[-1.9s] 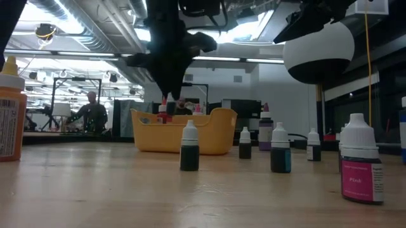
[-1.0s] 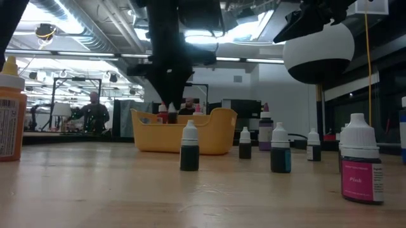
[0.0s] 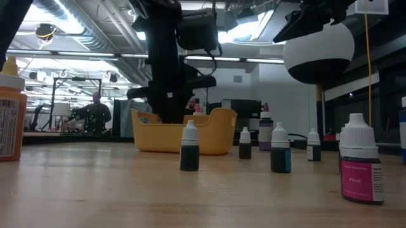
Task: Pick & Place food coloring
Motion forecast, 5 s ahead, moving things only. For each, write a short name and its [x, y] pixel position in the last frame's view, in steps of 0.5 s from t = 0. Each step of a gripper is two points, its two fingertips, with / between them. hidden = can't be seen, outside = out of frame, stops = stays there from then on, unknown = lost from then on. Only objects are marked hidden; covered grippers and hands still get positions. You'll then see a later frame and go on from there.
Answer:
dark green dropper bottle: [190, 146] [190, 146] [190, 146] [190, 146] [190, 146] [191, 146] [192, 146] [186, 147] [185, 136] [189, 89] [201, 82]
robot's left gripper: [173, 132]/[178, 132] [171, 133]/[178, 133] [171, 131]/[178, 131] [185, 88]/[192, 86] [171, 55]/[183, 44] [167, 94]/[195, 78] [183, 151]/[214, 142] [179, 156]/[198, 152] [181, 148]/[194, 145] [182, 77]/[188, 75] [191, 63]/[197, 61]
robot's right gripper: [279, 40]/[273, 42] [279, 40]/[273, 42] [279, 40]/[273, 42] [279, 40]/[273, 42] [279, 40]/[273, 42] [280, 41]/[274, 43] [280, 42]/[275, 43] [280, 42]/[274, 43] [280, 42]/[274, 43] [280, 42]/[274, 43] [277, 52]/[272, 54]

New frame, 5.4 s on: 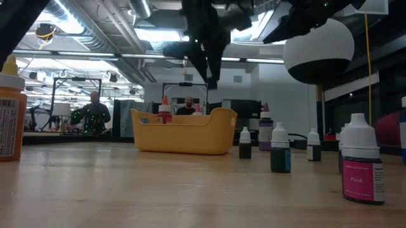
robot's left gripper: [209, 83]/[215, 81] [205, 118]/[210, 117] [213, 128]/[218, 127] [212, 137]/[216, 137] [213, 137]/[218, 137] [211, 137]/[220, 137] [211, 111]/[221, 109] [235, 69]/[246, 63] [256, 63]/[261, 58] [255, 111]/[256, 111] [246, 124]/[245, 126]
robot's right gripper: [267, 40]/[263, 42] [267, 44]/[264, 46] [269, 46]/[265, 48] [269, 46]/[266, 48] [269, 46]/[266, 48] [269, 46]/[266, 48] [269, 46]/[265, 48] [270, 47]/[266, 48] [271, 43]/[266, 46] [274, 46]/[268, 49] [275, 47]/[269, 50]

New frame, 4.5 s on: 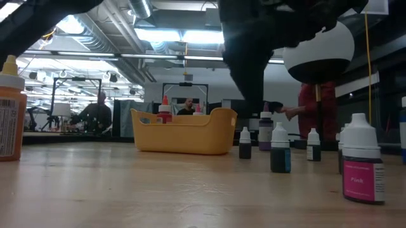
small dark dropper bottle: [245, 143] [245, 143] [245, 143] [245, 143] [245, 143] [245, 137] [237, 98] [200, 64] [161, 89] [154, 110] [154, 122]
robot's left gripper: [255, 111]/[256, 111] [246, 124]/[245, 126] [246, 134]/[245, 137] [246, 134]/[244, 137] [246, 138]/[245, 140] [243, 139]/[243, 140] [256, 87]/[258, 86] [196, 61]/[199, 60] [149, 89]/[154, 89] [150, 109]/[154, 110] [153, 118]/[157, 118]

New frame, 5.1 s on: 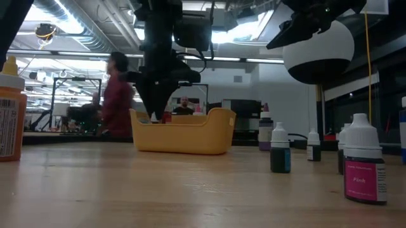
robot's left gripper: [154, 119]/[158, 119] [154, 119]/[158, 119] [154, 129]/[158, 130] [152, 130]/[158, 131] [151, 129]/[159, 130] [157, 105]/[165, 106] [211, 35]/[219, 28] [214, 48]/[221, 39] [251, 100]/[249, 96] [264, 113]/[264, 109] [276, 138]/[279, 137]
robot's right gripper: [271, 46]/[266, 48] [271, 46]/[266, 48] [271, 47]/[267, 49] [272, 48]/[267, 49] [272, 47]/[267, 49] [271, 47]/[267, 49] [272, 47]/[267, 49] [278, 35]/[270, 40] [280, 36]/[271, 41] stops

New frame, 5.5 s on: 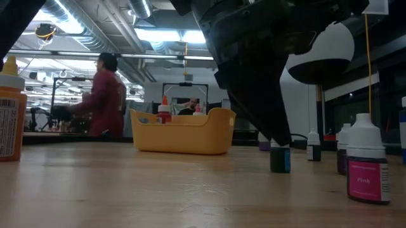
blue-labelled dropper bottle: [280, 148] [257, 100] [221, 56] [192, 60] [185, 100] [189, 115] hidden hidden hidden hidden hidden
robot's left gripper: [279, 144]/[282, 143] [279, 137]/[283, 136] [204, 47]/[209, 44] [195, 68]/[201, 65] [182, 103]/[187, 101] [189, 113]/[194, 112] [191, 116]/[196, 115] [197, 131]/[202, 130] [195, 131]/[202, 131] [192, 132]/[199, 131] [197, 102]/[204, 100]

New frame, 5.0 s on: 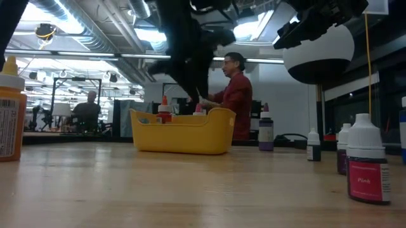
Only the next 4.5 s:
robot's left gripper: [197, 102]/[204, 100] [205, 45]/[210, 40] [214, 41]/[219, 37] [250, 36]/[254, 31] outside [145, 22]/[147, 19] [142, 52]/[143, 49] [115, 41]/[115, 37] [115, 68]/[115, 65] [115, 67]/[114, 65]
robot's right gripper: [283, 41]/[274, 47] [282, 41]/[273, 47] [281, 42]/[273, 47] [287, 34]/[277, 43] [296, 33]/[282, 43] [287, 64]/[277, 67] [274, 70]/[268, 69] [268, 67]/[263, 67] [267, 68]/[263, 68] [272, 64]/[268, 66]

